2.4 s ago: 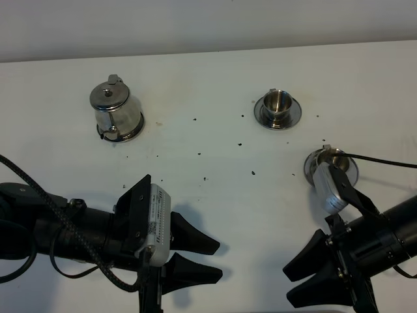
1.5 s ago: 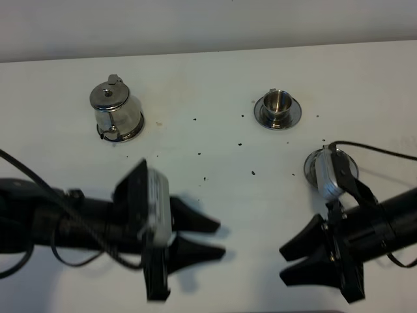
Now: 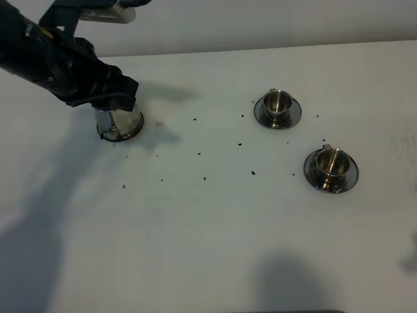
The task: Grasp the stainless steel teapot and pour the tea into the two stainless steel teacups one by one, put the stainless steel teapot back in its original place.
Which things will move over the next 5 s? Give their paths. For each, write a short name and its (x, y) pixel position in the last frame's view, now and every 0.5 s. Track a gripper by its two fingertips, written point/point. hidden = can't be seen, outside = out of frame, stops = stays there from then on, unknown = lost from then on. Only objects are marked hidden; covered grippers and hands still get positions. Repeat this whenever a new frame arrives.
left gripper: (134, 99)/(132, 109) (131, 89)/(129, 98) (128, 79)/(126, 88) (128, 70)/(124, 80) (132, 81)/(115, 81) (142, 71)/(119, 68) (133, 69)/(109, 67) (117, 73)/(94, 72) (120, 70)/(90, 71) (129, 71)/(95, 74) (125, 78)/(93, 82)

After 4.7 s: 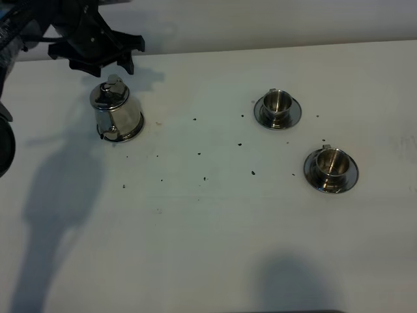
stainless steel teapot: (116, 111) (113, 114) (110, 117) (107, 120) (106, 121) (106, 122) (106, 125) (105, 128) stops
steel teapot saucer: (121, 124) (118, 127) (115, 129) (112, 133) (111, 134) (111, 135) (111, 138) (111, 141) stops
left gripper: (132, 74)/(99, 76) (121, 82)/(89, 86) (109, 91)/(79, 96) (94, 96)/(62, 104) (91, 98)/(60, 106) (92, 100)/(62, 108) (86, 106)/(56, 116) (75, 114)/(45, 126) (73, 120)/(44, 132) (75, 109)/(55, 120) (79, 87)/(74, 96)

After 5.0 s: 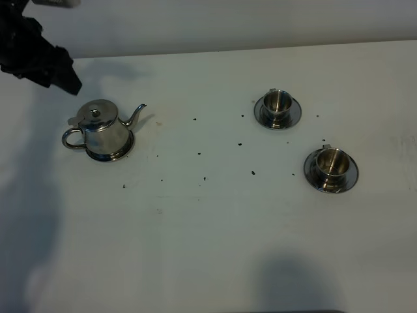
left gripper: (79, 85)/(76, 94) (79, 122)/(75, 136) (76, 133)/(73, 149) (75, 134)/(74, 148) (74, 135)/(76, 147) (73, 136)/(77, 146) (73, 136)/(77, 145) (73, 136)/(77, 145) (73, 136)/(77, 144) stops

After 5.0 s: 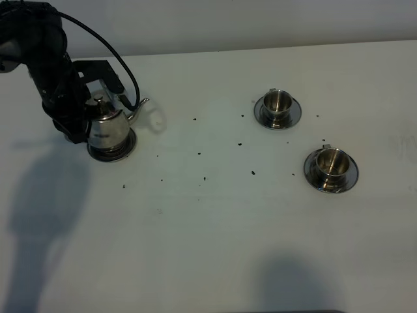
stainless steel teapot: (106, 123) (140, 109) (187, 104) (235, 122) (256, 134) (268, 141) (274, 146) (277, 147) (281, 143) (285, 141) (286, 139)
left gripper: (72, 134)/(76, 142) (105, 123)/(109, 131) (150, 119)/(153, 127) (199, 131)/(202, 138) (222, 138)/(223, 145) (235, 142)/(236, 150) (241, 143)/(242, 151) (244, 139)/(245, 147) (249, 132)/(249, 140) (253, 125)/(252, 133) (255, 120)/(254, 128)

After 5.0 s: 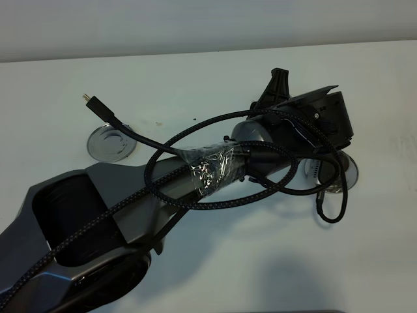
stainless steel teapot: (286, 139) (286, 139) (286, 137) (286, 136) (286, 134) (286, 132) (286, 131) (287, 129) (287, 129) (287, 132) (290, 137)
left gripper: (255, 120)/(254, 128) (256, 118)/(254, 126) (257, 115)/(255, 123) (257, 112)/(254, 120) (257, 109)/(254, 116) (257, 106)/(255, 113) (258, 103)/(255, 111) (258, 100)/(256, 108) (259, 99)/(256, 107) (259, 105)/(256, 113) (259, 118)/(258, 126)

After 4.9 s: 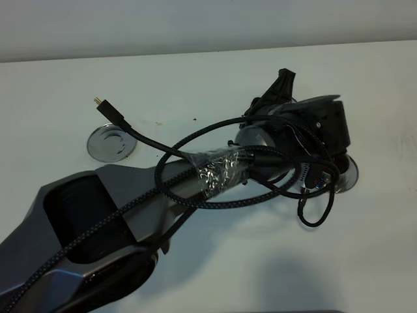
stainless steel teapot: (286, 137) (303, 136) (318, 141) (302, 163) (294, 174) (283, 151) (255, 102) (238, 80) (235, 80) stops
left gripper: (256, 115)/(254, 123) (269, 128)/(270, 136) (280, 148)/(282, 156) (261, 176)/(265, 184) (254, 187)/(258, 195) (246, 164)/(250, 172) (219, 116)/(223, 124) (203, 93)/(207, 101) (202, 92)/(205, 100) stops

